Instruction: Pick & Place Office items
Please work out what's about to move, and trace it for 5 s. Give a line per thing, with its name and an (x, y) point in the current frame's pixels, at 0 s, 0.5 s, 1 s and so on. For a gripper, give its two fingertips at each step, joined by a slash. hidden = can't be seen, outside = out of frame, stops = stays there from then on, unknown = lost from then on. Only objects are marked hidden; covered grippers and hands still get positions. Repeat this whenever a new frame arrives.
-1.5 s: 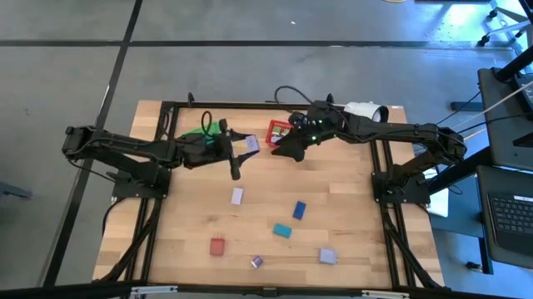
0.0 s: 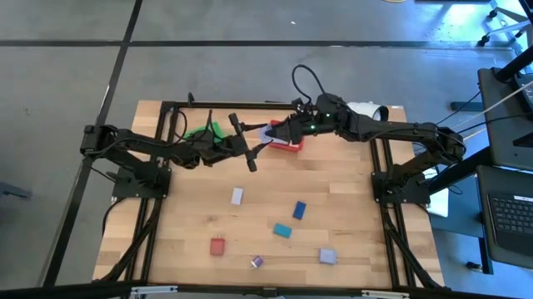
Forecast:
lavender charger block: (266, 134) (271, 127) (276, 119) (280, 114) hidden hidden hidden hidden (291, 140) stops
robot's left gripper: (268, 126)/(273, 139) (268, 125)/(273, 138) (264, 119)/(272, 135) (259, 120)/(269, 134) (261, 121)/(270, 134) (259, 120)/(269, 132) (259, 119)/(269, 131) (259, 119)/(269, 132) (248, 153)/(257, 162) (237, 178)/(247, 186) (233, 190)/(244, 196)
robot's right gripper: (265, 133)/(268, 128) (266, 133)/(268, 130) (267, 126)/(270, 123) (281, 116)/(288, 113) (285, 130)/(295, 125) (289, 137)/(299, 131) (288, 142)/(298, 134) (285, 143)/(298, 134) (290, 133)/(303, 124) stops

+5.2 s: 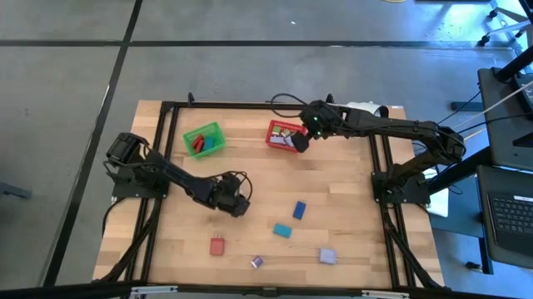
white eraser: hidden hidden (249, 158) (248, 156) (247, 154) (252, 135) hidden hidden hidden hidden hidden
robot's left gripper: (232, 190)/(242, 198) (234, 190)/(240, 194) (250, 168)/(256, 173) (249, 140)/(253, 147) (248, 149)/(248, 161) (251, 127)/(255, 135) (211, 127)/(218, 127) (201, 136)/(208, 135) (199, 137)/(207, 136) (204, 134)/(215, 133) (239, 152)/(245, 157)
robot's right gripper: (291, 137)/(303, 126) (293, 138)/(305, 126) (293, 137)/(305, 127) (290, 134)/(303, 125) (291, 131)/(304, 123) (291, 132)/(303, 122) (294, 128)/(306, 116) (295, 126)/(305, 113) (289, 120)/(300, 107) (290, 122)/(300, 108) (300, 131)/(309, 116)

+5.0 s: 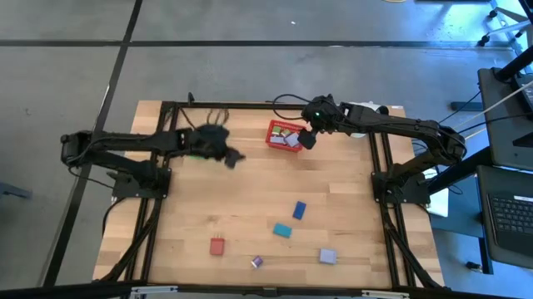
red charger block: (217, 247) (217, 247) (217, 247) (217, 247) (220, 236) (239, 183) (258, 130) (259, 100) (254, 97) (273, 100) (282, 96)
robot's left gripper: (239, 152)/(245, 157) (233, 206)/(240, 209) (212, 241)/(223, 244) (209, 243)/(224, 242) (212, 245)/(225, 244) (242, 206)/(251, 207) (258, 128)/(264, 136) (257, 90)/(264, 104) (251, 89)/(257, 106) (270, 94)/(275, 110) (280, 89)/(284, 105)
robot's right gripper: (300, 131)/(309, 116) (298, 129)/(308, 115) (296, 127)/(306, 113) (291, 131)/(299, 115) (291, 130)/(299, 115) (289, 129)/(298, 114) (290, 122)/(300, 110) (284, 107)/(287, 98) (290, 92)/(284, 91) (286, 88)/(277, 94) (289, 89)/(278, 93)

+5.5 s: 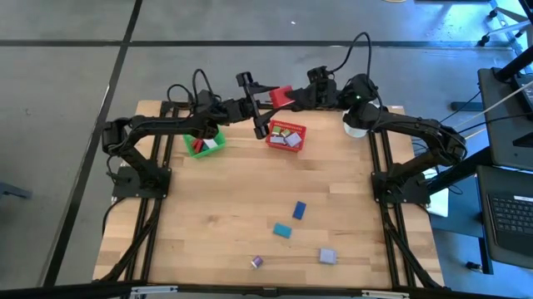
red charger block: (281, 96) (286, 90) (291, 103) (293, 116) (283, 128) (281, 130) stops
robot's left gripper: (279, 88)/(284, 104) (279, 81)/(286, 100) (267, 93)/(277, 103) (258, 112)/(269, 119) (260, 114)/(269, 120) (259, 112)/(268, 118) (261, 117)/(269, 125) (267, 165)/(271, 175) (254, 199)/(261, 209) (267, 248)/(271, 260) (261, 248)/(263, 262)
robot's right gripper: (285, 93)/(281, 95) (289, 87)/(285, 88) (287, 92)/(289, 90) (290, 119)/(294, 116) (283, 126)/(287, 122) (281, 128)/(287, 123) (302, 131)/(307, 124) (325, 132)/(330, 124) (322, 140)/(326, 131) (316, 154)/(319, 145) (317, 164)/(319, 154)

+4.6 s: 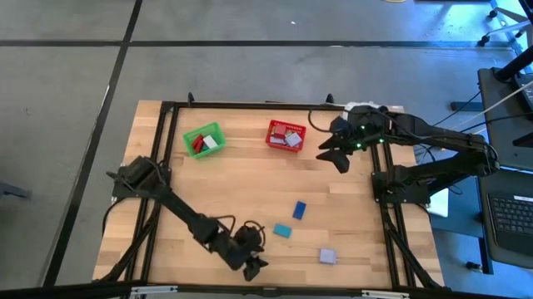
small purple charger: hidden hidden (257, 261) (258, 261) (266, 231) (277, 182) (289, 132) (288, 126) (287, 121) (286, 116) (288, 113)
robot's left gripper: (264, 251)/(268, 263) (261, 248)/(263, 263) (257, 254)/(259, 269) (257, 254)/(258, 265) (267, 236)/(269, 244) (273, 155)/(278, 163) (288, 127)/(292, 136) (283, 113)/(287, 122) (282, 111)/(286, 119) (284, 110)/(288, 118) (286, 109)/(289, 117)
robot's right gripper: (317, 158)/(319, 149) (317, 166)/(319, 155) (317, 165)/(319, 155) (317, 165)/(319, 155) (315, 165)/(318, 155) (315, 161)/(318, 151) (312, 141)/(317, 130) (307, 134)/(311, 123) (306, 126)/(310, 114) (295, 119)/(299, 108) (283, 116)/(288, 105)

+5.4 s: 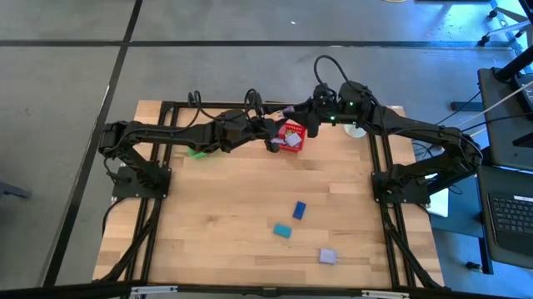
small purple charger: (288, 111) (289, 107) (294, 110) hidden hidden (289, 132) stops
robot's left gripper: (286, 107)/(289, 116) (280, 102)/(287, 114) (262, 101)/(274, 110) (262, 104)/(273, 110) (261, 102)/(272, 110) (259, 106)/(270, 114) (262, 142)/(270, 151) (271, 187)/(269, 200) (279, 224)/(272, 235) (285, 221)/(280, 234) (284, 216)/(283, 229)
robot's right gripper: (285, 113)/(287, 108) (288, 109)/(289, 105) (290, 113)/(294, 110) (287, 133)/(292, 130) (287, 133)/(293, 128) (296, 133)/(305, 125) (318, 149)/(322, 137) (316, 160)/(322, 151) (314, 169)/(322, 161) (314, 173)/(322, 164) (314, 175)/(322, 165)

